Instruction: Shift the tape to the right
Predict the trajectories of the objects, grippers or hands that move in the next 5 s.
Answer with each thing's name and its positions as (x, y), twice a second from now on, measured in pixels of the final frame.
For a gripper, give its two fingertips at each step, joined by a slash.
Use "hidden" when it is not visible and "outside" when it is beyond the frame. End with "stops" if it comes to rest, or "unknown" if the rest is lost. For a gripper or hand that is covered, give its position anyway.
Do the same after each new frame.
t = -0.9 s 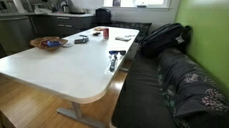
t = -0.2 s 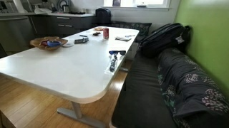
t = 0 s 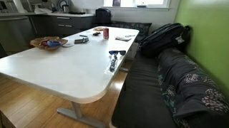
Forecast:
blue tape roll: (54, 44) (54, 44) (54, 44) (54, 44) (54, 44) (54, 44) (54, 44) (54, 44) (54, 44) (54, 43) (59, 39)
gripper: outside outside outside outside outside (48, 11)/(41, 9) (46, 21)/(39, 17) (52, 28)/(50, 24) (48, 41)/(52, 37) (46, 45)/(52, 42) (49, 45)/(51, 44)

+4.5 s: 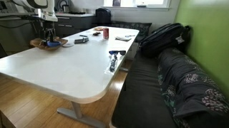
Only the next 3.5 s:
blue tape roll: (54, 44) (58, 39) (63, 35) (68, 31) (72, 33) (87, 45) (100, 56) (98, 58)
gripper: (46, 45)/(52, 42) (49, 45)/(51, 44) (52, 42)/(53, 42) (65, 33)/(66, 32) (67, 33)/(68, 32) (87, 42)/(88, 41) (93, 58)/(95, 57) (91, 59)/(93, 58)

